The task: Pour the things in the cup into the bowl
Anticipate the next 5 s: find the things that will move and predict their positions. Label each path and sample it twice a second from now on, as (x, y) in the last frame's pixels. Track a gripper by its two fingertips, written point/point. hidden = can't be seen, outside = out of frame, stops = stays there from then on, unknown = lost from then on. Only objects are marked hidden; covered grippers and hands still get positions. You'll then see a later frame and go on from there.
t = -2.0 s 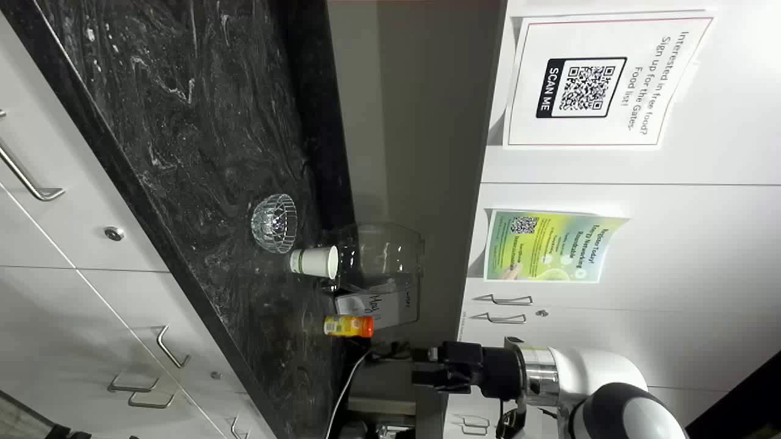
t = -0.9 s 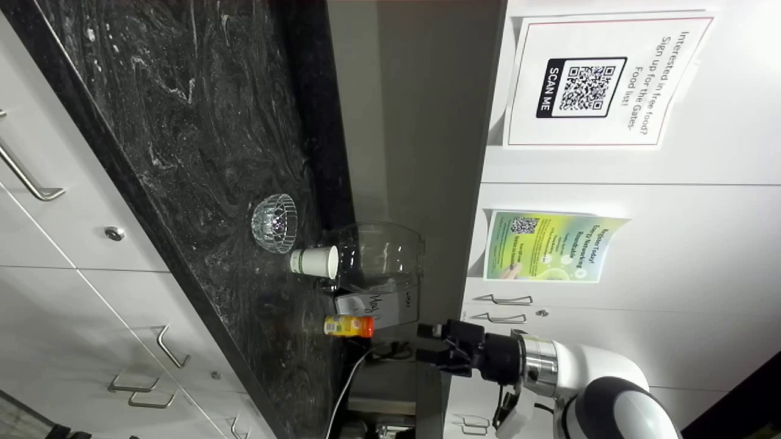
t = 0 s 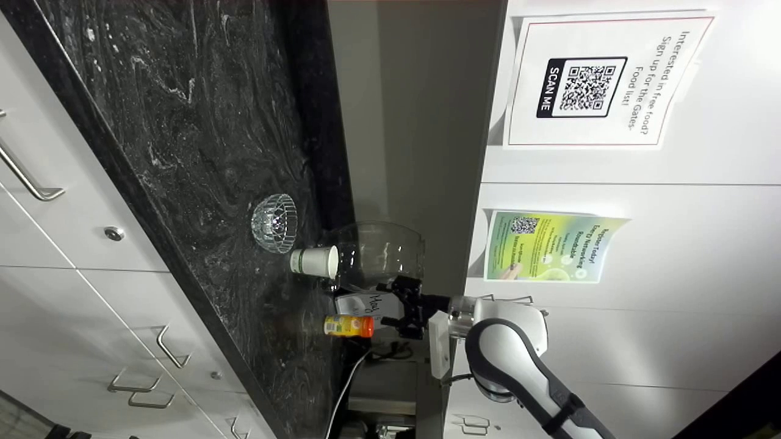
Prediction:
gripper: (384, 318)/(380, 288) (367, 313)/(362, 283) (369, 309)/(366, 279) (362, 302)/(360, 272) (351, 299)/(347, 270) (340, 298)/(336, 268) (333, 296)/(331, 270) (331, 283)/(330, 275) (334, 270)/(333, 269) (341, 279)/(341, 278) (343, 279)/(342, 278)

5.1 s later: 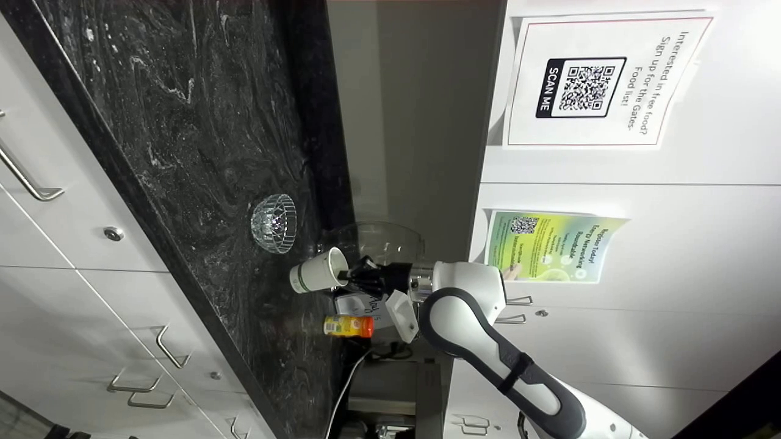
white paper cup: (320, 271) (317, 266) (320, 266) (325, 262) (333, 260) (334, 259) (331, 255) (326, 251) stops
small wrapped candies: hidden hidden hidden hidden hidden (337, 254) (330, 248) (324, 244) (320, 242) (317, 240) hidden
gripper: (342, 276)/(342, 275) (341, 269)/(340, 268) (343, 270)/(342, 269) (348, 266)/(347, 265) (355, 264)/(354, 263) (358, 261)/(356, 260) (354, 256)/(353, 255) (347, 250)/(345, 249) stops

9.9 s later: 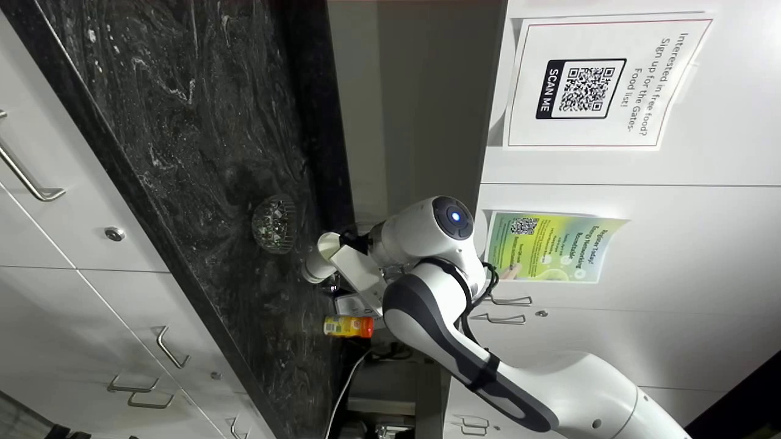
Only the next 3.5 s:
white paper cup: (323, 257) (320, 256) (315, 254) (311, 254) (306, 257) (301, 261) stops
gripper: (346, 263)/(345, 262) (343, 264)/(342, 263) (335, 266)/(335, 265) (330, 267)/(330, 265) (325, 268)/(324, 266) (324, 279)/(320, 261) (338, 291)/(331, 258) (351, 300)/(342, 266)

